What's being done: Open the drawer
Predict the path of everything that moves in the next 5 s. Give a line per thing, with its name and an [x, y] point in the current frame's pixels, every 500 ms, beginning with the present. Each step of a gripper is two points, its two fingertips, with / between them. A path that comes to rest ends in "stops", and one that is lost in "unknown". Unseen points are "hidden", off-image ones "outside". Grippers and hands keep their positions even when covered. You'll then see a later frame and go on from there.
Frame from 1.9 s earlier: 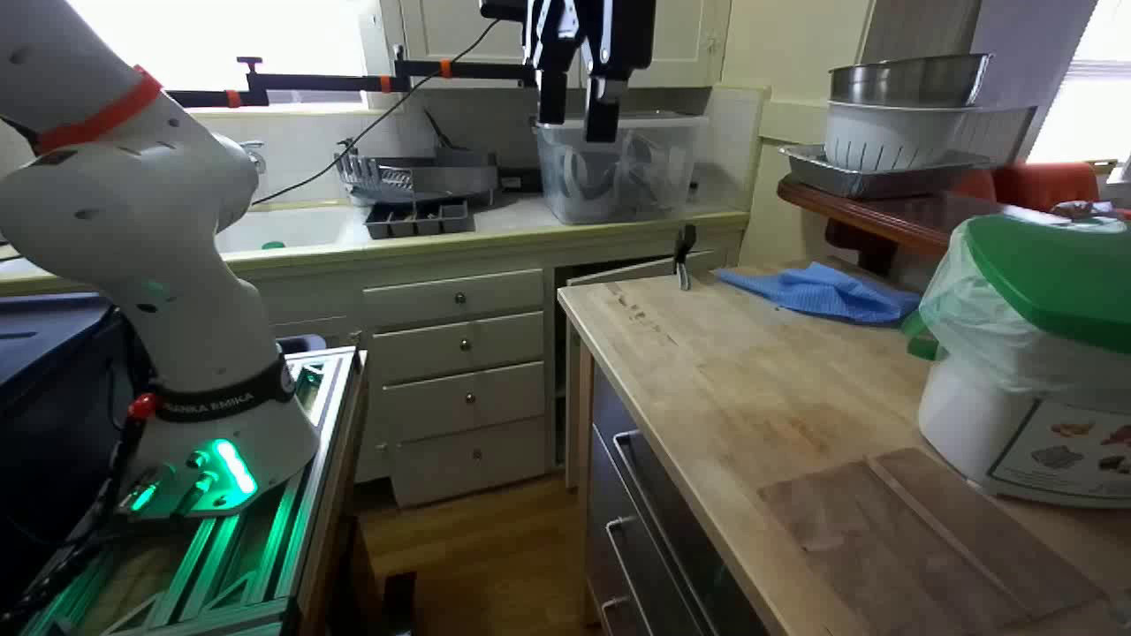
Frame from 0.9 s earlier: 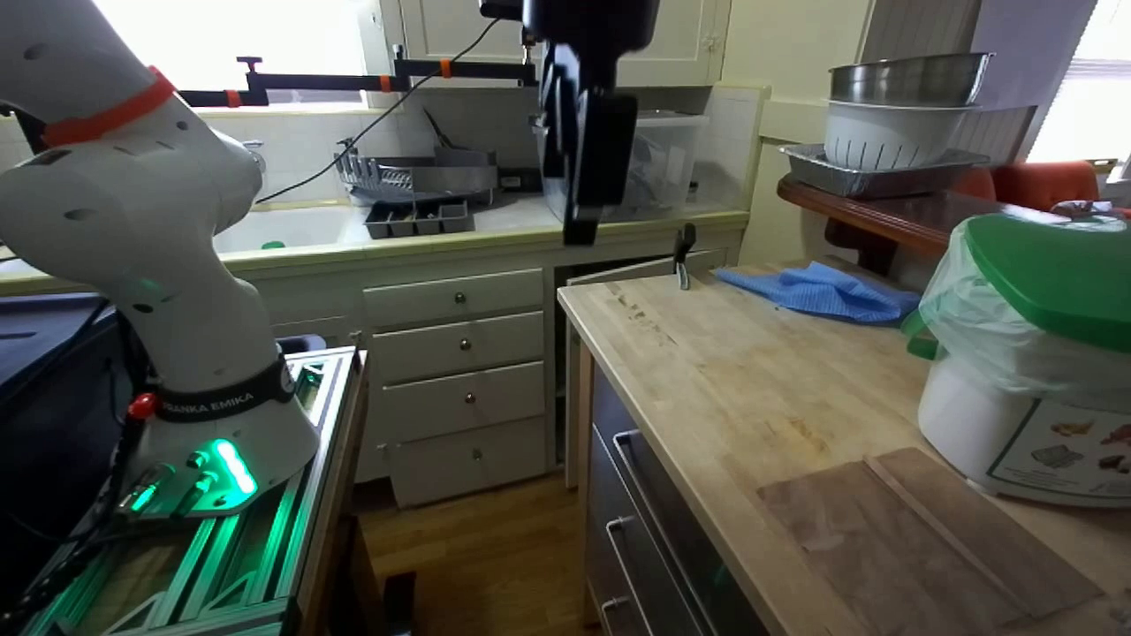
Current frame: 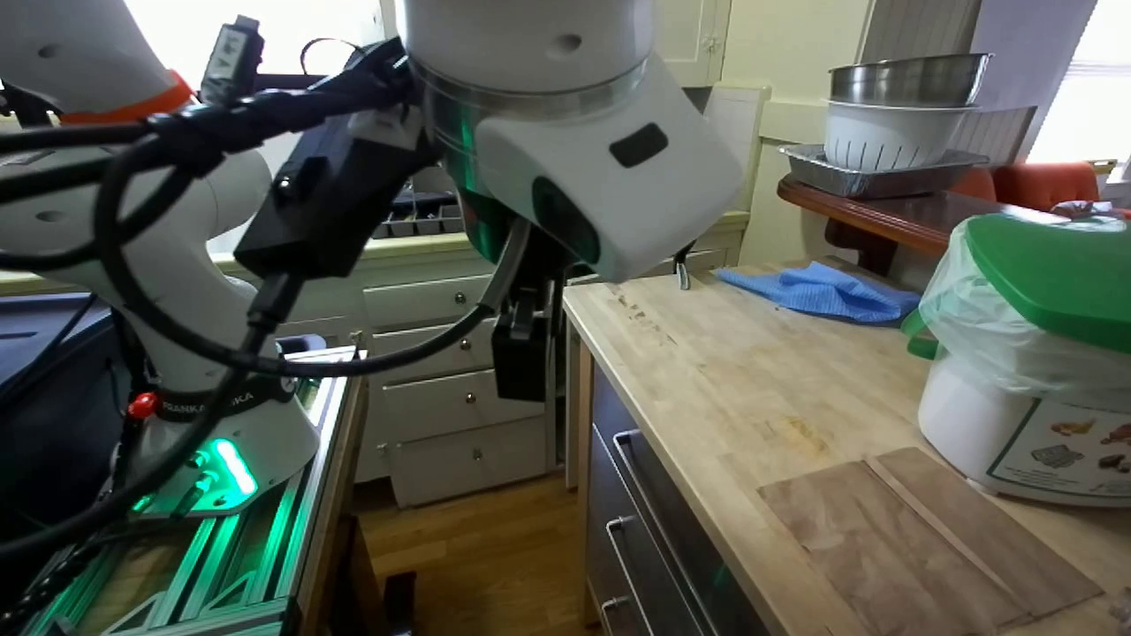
gripper: [526, 387]/[541, 286] [554, 464]/[576, 362] [509, 513]/[557, 419] [504, 551]/[557, 461] [546, 578]/[597, 481] [566, 634]/[618, 554] outside/[623, 570] outside/[623, 571] outside/[623, 571] [581, 628]/[628, 556] [614, 622]/[660, 553]

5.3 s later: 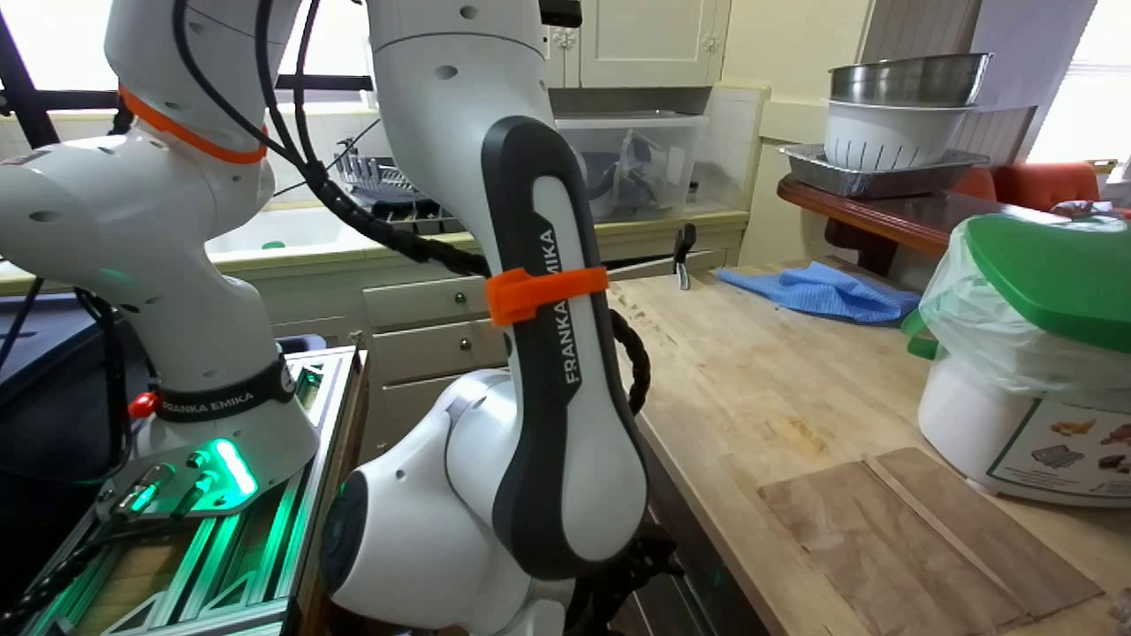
gripper: outside/[672, 568] outside/[673, 599] outside/[671, 615] outside outside outside outside outside/[701, 632] outside/[726, 624] outside/[731, 610] outside/[719, 606]

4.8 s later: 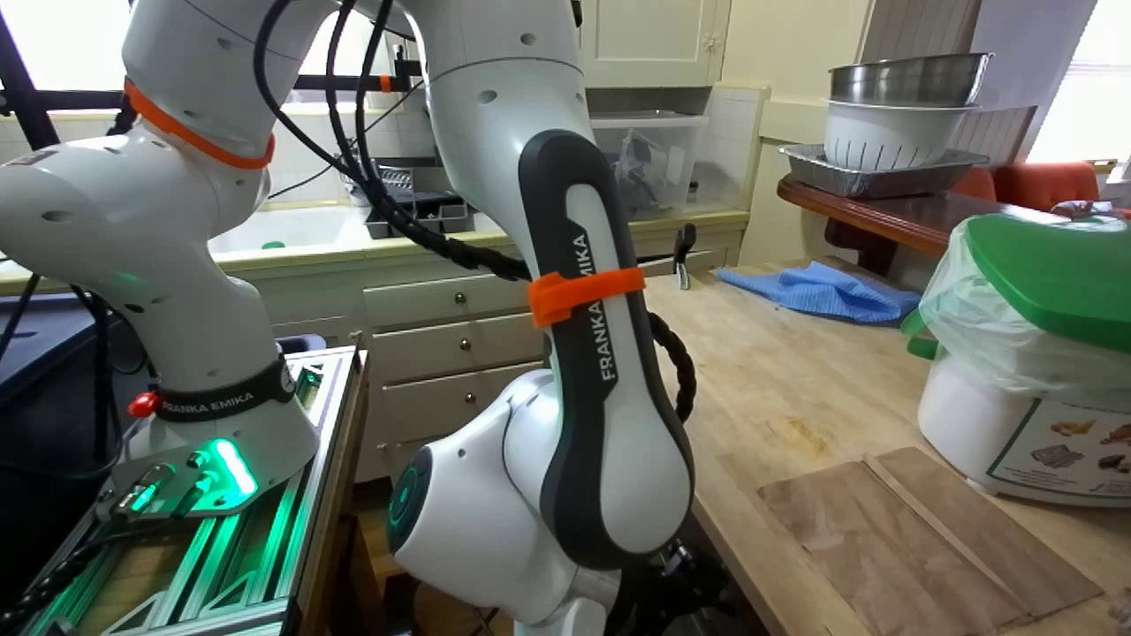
steel-fronted utensil drawer: [666, 519] [666, 519] [666, 519] [662, 520] [640, 522] [614, 519] stops
gripper: outside/[724, 606] outside/[713, 610] [705, 632]/[717, 617] outside/[691, 631] outside outside outside outside outside outside outside/[592, 558]

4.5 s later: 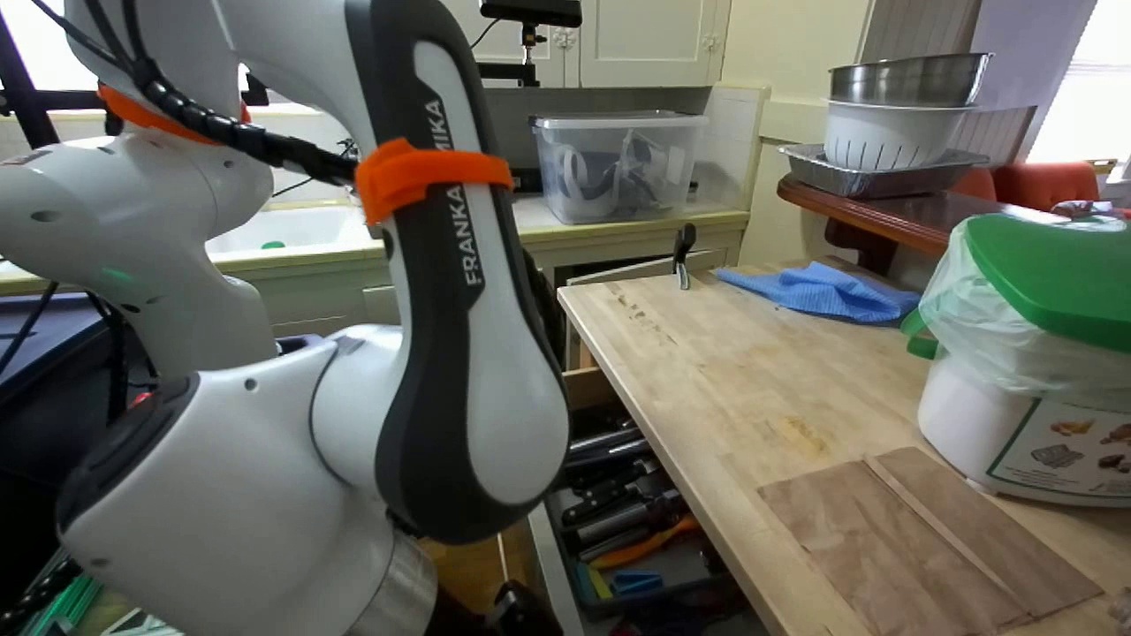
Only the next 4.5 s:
steel-fronted utensil drawer: [608, 519] [608, 519] [608, 519] [608, 519] [605, 519] [595, 519] [578, 519] [563, 519] [554, 519] [545, 519]
gripper: outside outside/[587, 566] [556, 591]/[616, 509] outside/[601, 556] outside/[589, 598] outside outside outside [492, 608]/[549, 506] [500, 475]/[515, 398]

